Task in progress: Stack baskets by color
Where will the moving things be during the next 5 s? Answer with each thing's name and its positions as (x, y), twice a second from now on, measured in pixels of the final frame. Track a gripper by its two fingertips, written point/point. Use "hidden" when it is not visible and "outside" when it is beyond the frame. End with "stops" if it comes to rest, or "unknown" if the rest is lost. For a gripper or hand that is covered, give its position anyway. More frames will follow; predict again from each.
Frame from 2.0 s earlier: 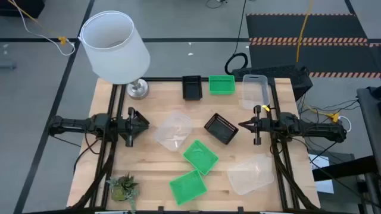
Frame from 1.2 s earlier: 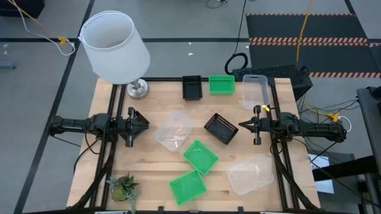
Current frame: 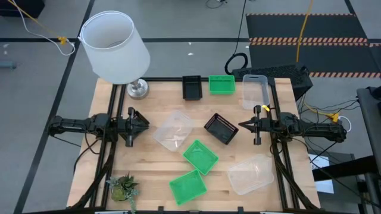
robot's left gripper: (149, 127)/(149, 129) (149, 127)/(149, 129) (149, 127)/(149, 129) (149, 127)/(149, 129) (149, 127)/(149, 129) (149, 127)/(149, 129) (148, 125)/(148, 125) (147, 116)/(147, 117) (147, 107)/(147, 108) (160, 112)/(160, 113) (169, 108)/(169, 109)
robot's right gripper: (239, 124)/(239, 124) (239, 124)/(239, 124) (239, 124)/(239, 124) (242, 121)/(242, 121) (244, 111)/(244, 111) (242, 101)/(242, 101) (238, 102)/(238, 102) (238, 102)/(238, 102) (235, 106)/(235, 106) (231, 114)/(231, 114) (229, 124)/(230, 121)

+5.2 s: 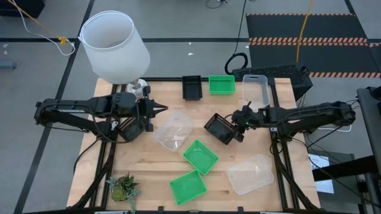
black plastic basket: (221, 128) (222, 128) (222, 128) (221, 127) (214, 115) (210, 100) (209, 95) (208, 95) (208, 95) (206, 95) (197, 87)
robot's left gripper: (169, 107)/(169, 108) (171, 108)/(172, 109) (183, 111)/(183, 112) (187, 110)/(187, 111) (191, 101)/(191, 103) (202, 106)/(203, 116) (215, 111)/(216, 119) (213, 105)/(214, 112) (213, 108)/(213, 108) (206, 109)/(206, 110) (197, 98)/(197, 99)
robot's right gripper: (230, 126)/(231, 122) (230, 126)/(231, 123) (231, 124)/(231, 123) (231, 124)/(231, 122) (227, 111)/(227, 111) (220, 101)/(220, 101) (222, 98)/(222, 98) (222, 99)/(222, 99) (222, 99)/(222, 99) (220, 105)/(222, 101) (225, 106)/(228, 101)

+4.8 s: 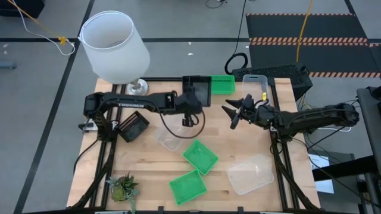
black plastic basket: (199, 92) (194, 79) (193, 84) (192, 84) stops
robot's left gripper: (198, 105)/(198, 105) (194, 91)/(194, 91) (194, 95)/(194, 95) (192, 94)/(192, 95) (192, 96)/(192, 96) (191, 94)/(191, 97) (191, 91)/(192, 97) (194, 108)/(193, 116) (193, 136)/(190, 144) (188, 153)/(185, 160) (189, 157)/(185, 164)

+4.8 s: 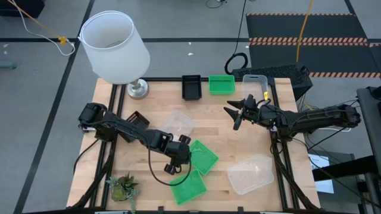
green plastic basket: (201, 157) (200, 155) (200, 153) (202, 141) (205, 126) (208, 112) (208, 109) (208, 109) (209, 109) (210, 103) (215, 90)
robot's left gripper: (189, 156)/(185, 163) (190, 156)/(186, 162) (187, 158)/(187, 160) (192, 153)/(192, 154) (203, 129)/(203, 129) (201, 119)/(201, 119) (199, 118)/(199, 119) (201, 119)/(201, 120) (202, 119)/(202, 120) (201, 112)/(201, 121) (191, 109)/(192, 118)
robot's right gripper: (225, 107)/(228, 102) (225, 107)/(228, 102) (225, 107)/(228, 102) (225, 107)/(228, 102) (222, 120)/(223, 114) (216, 122)/(217, 115) (210, 120)/(211, 117) (213, 120)/(214, 119) (214, 119)/(214, 118) (214, 114)/(214, 114) (220, 98)/(220, 98)

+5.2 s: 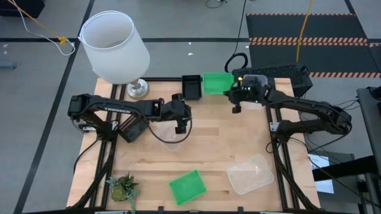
clear plastic container: (174, 131) (174, 131) (174, 131) (174, 131) (174, 131) (174, 131) (174, 131) (174, 131) (174, 131) (178, 125) (182, 120)
robot's left gripper: (191, 108)/(192, 117) (194, 111)/(195, 121) (194, 111)/(195, 121) (195, 111)/(195, 121) (195, 111)/(195, 121) (195, 111)/(195, 121) (192, 115)/(192, 125) (176, 130)/(175, 139) (170, 145)/(167, 155) (168, 146)/(167, 150) (175, 141)/(175, 141)
robot's right gripper: (223, 92)/(223, 92) (228, 85)/(228, 85) (227, 87)/(227, 86) (227, 86)/(227, 86) (226, 88)/(226, 87) (226, 90)/(226, 87) (226, 88)/(228, 82) (222, 104)/(223, 97) (219, 111)/(219, 104) (219, 110)/(219, 104) (211, 119)/(211, 112)

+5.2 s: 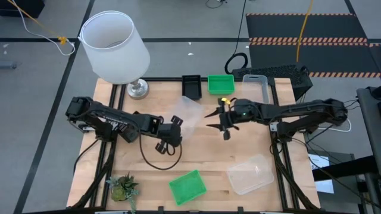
clear plastic container: (184, 118) (189, 116) (188, 116) (188, 122) (187, 128) (186, 133) (188, 133) (193, 130) (201, 124) (216, 110) (226, 99)
robot's left gripper: (179, 137)/(178, 137) (181, 136)/(181, 136) (180, 135)/(180, 135) (173, 134)/(173, 134) (168, 135)/(168, 135) (166, 137)/(165, 137) (177, 135)/(171, 135) (182, 114)/(173, 121) (169, 105)/(168, 116) (177, 116)/(178, 124) (183, 119)/(184, 127)
robot's right gripper: (206, 124)/(205, 117) (198, 132)/(196, 125) (201, 130)/(199, 124) (210, 130)/(208, 123) (208, 135)/(205, 130) (205, 135)/(202, 133) (205, 136)/(205, 136) (207, 141)/(207, 141) (211, 140)/(211, 140) (227, 126)/(227, 126) (243, 110)/(243, 110)

